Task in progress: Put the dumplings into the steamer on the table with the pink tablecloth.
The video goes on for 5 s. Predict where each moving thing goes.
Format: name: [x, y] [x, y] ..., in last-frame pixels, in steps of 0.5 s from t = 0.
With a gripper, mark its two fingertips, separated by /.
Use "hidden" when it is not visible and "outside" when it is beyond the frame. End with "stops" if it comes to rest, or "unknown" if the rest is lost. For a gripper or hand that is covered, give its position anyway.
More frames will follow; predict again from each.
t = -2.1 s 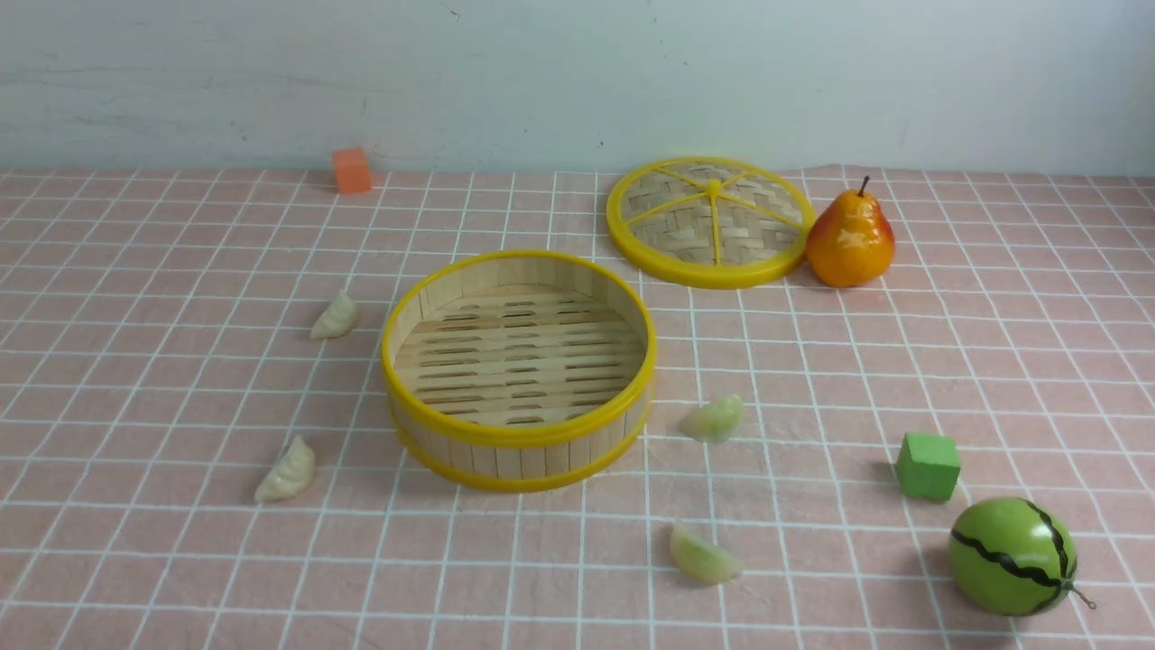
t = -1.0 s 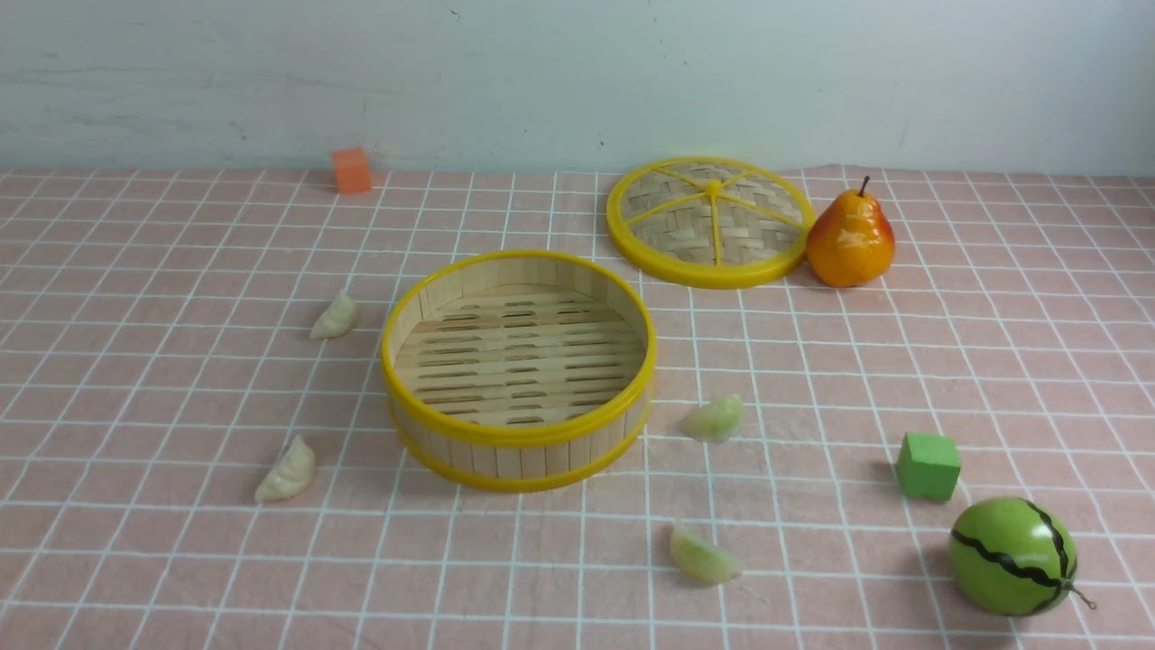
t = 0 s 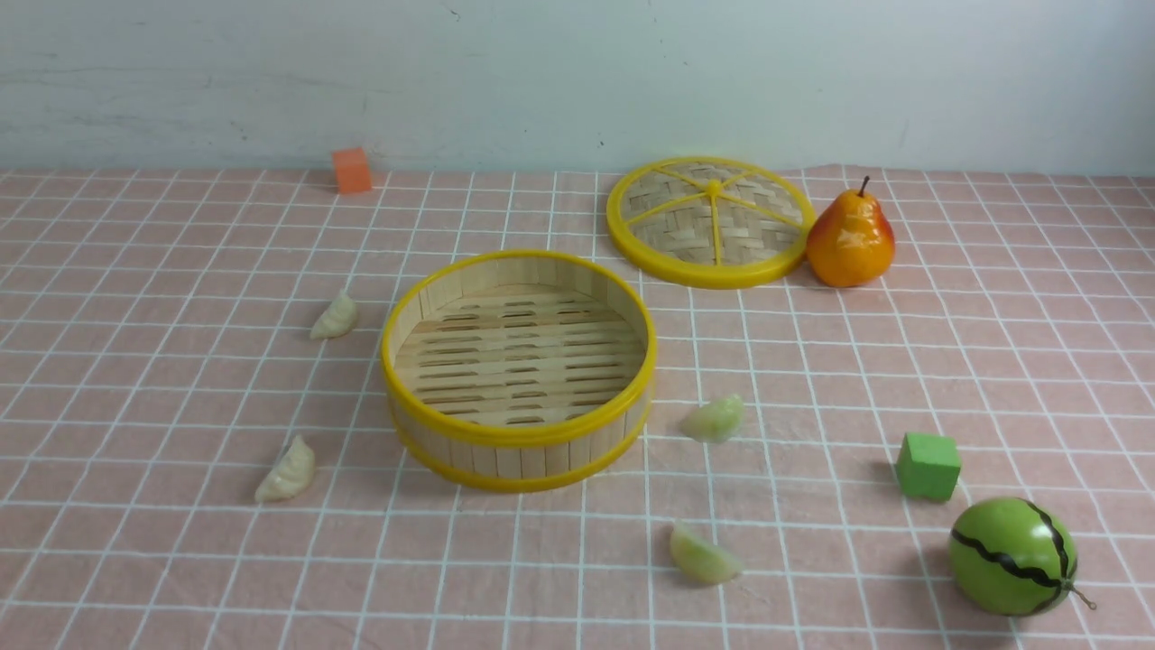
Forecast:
white dumpling: [334, 318] [334, 318] [334, 318] [334, 318] [374, 323] [425, 329] [475, 335] [485, 336] [485, 336] [485, 336] hidden
white dumpling: [287, 471] [287, 471] [287, 471] [287, 471] [287, 471] [287, 471] [287, 471] [333, 419] [391, 355] [449, 357] [475, 397]
robot's left gripper: outside [106, 248]/[106, 248] [264, 234]/[264, 234] [308, 275]/[352, 275] [337, 309]/[357, 310] [492, 302]/[512, 301] [349, 187]/[421, 194] [264, 489]/[318, 492] [287, 455]/[315, 454] [476, 376]/[501, 377] [446, 305]/[511, 310]
robot's right gripper: outside [1117, 527]/[1119, 526] [986, 557]/[988, 556] [959, 569]/[963, 568] [938, 580]/[943, 579] [922, 584]/[927, 582] [893, 589]/[899, 587] [877, 598]/[884, 596] [848, 592]/[855, 589] [840, 597]/[847, 594] [846, 544]/[861, 540]

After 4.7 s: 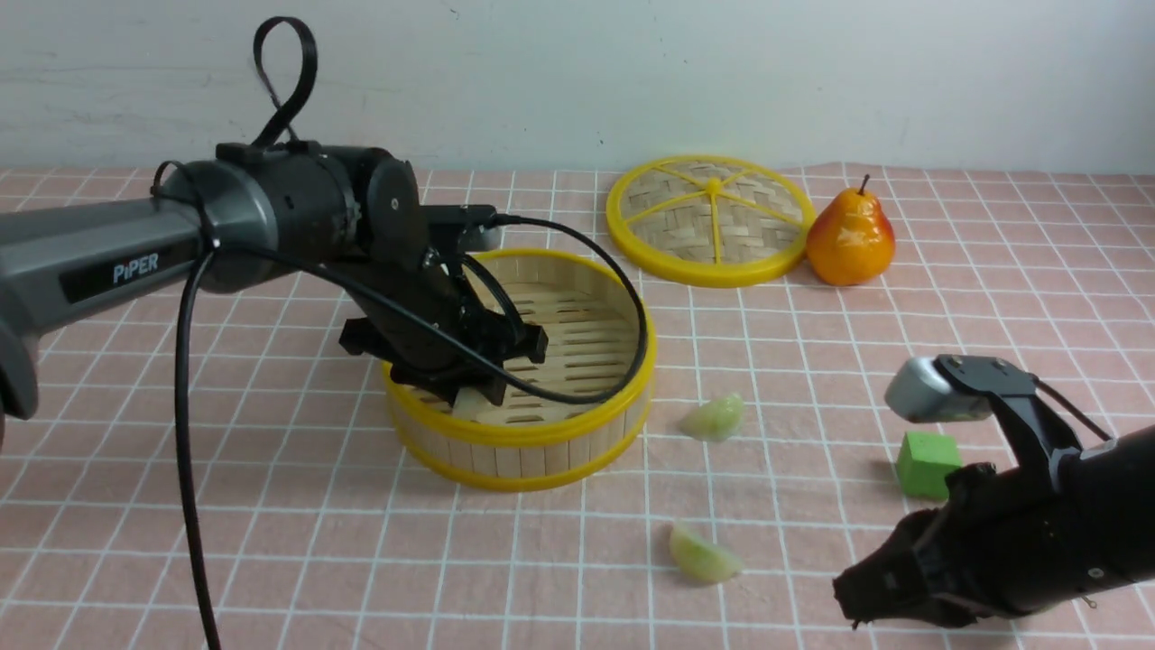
pale green dumpling: [715, 417] [715, 417] [715, 414] [724, 414] [738, 421] [735, 416] [731, 395] [581, 339] [572, 338] [567, 338] hidden
pale green dumpling: [702, 556] [702, 556] [702, 556] [702, 556] [702, 556] [702, 556] [702, 556] [702, 556] [702, 556] [714, 562] [644, 490]
robot's left gripper: [468, 394]/[506, 397] [448, 155]/[474, 157] [68, 539]/[68, 539] [26, 591]/[26, 591] [87, 569]/[87, 569] [90, 567]/[90, 567] [94, 562]/[94, 562] [97, 558]/[98, 558] [87, 575]/[87, 575] [105, 572]/[106, 573] [109, 566]/[112, 566]
robot's right gripper: [839, 602]/[848, 599] [776, 461]/[795, 457] [681, 392]/[732, 396] [696, 411]/[742, 408] [698, 391]/[765, 387] [716, 432]/[755, 422] [721, 359]/[744, 351] [569, 318]/[591, 310] [607, 310]/[670, 273] [688, 573]/[729, 536] [624, 461]/[645, 444]

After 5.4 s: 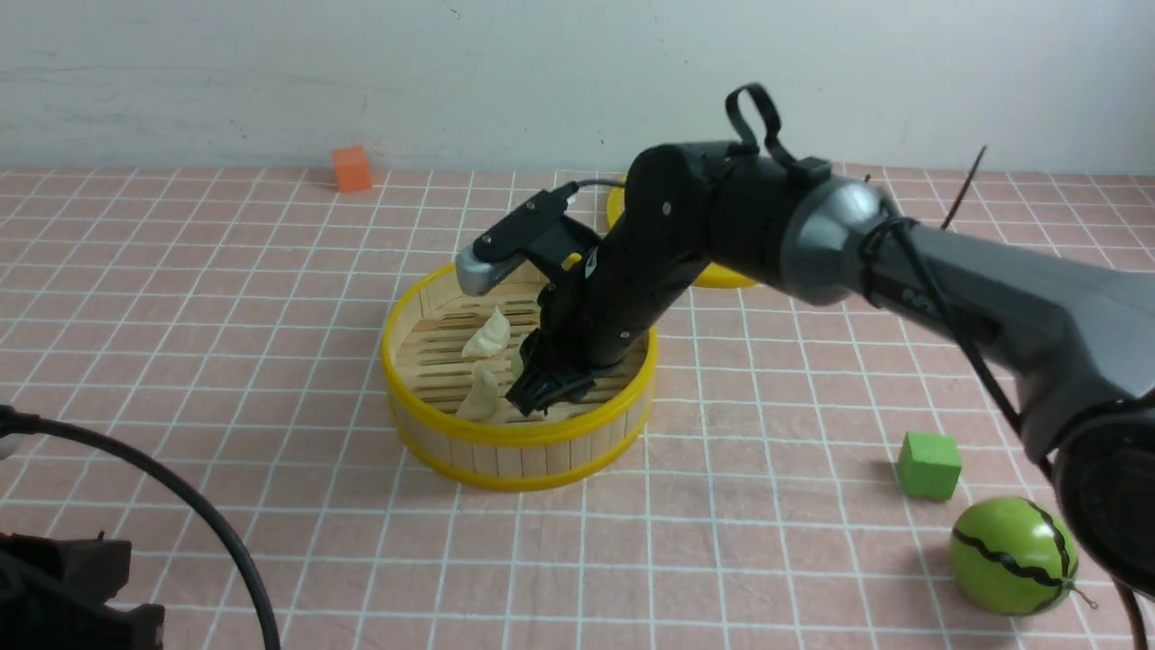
robot's left gripper: [112, 562]/[115, 562] [111, 563]/[115, 563] [108, 565]/[115, 566] [106, 565]/[116, 566] [99, 572]/[112, 573] [97, 572]/[114, 573] [92, 575]/[109, 577] outside outside outside outside
robot's right gripper: [530, 398]/[548, 380] [617, 143]/[680, 104] [957, 370]/[957, 370] [1095, 638]/[1096, 637] outside outside stops

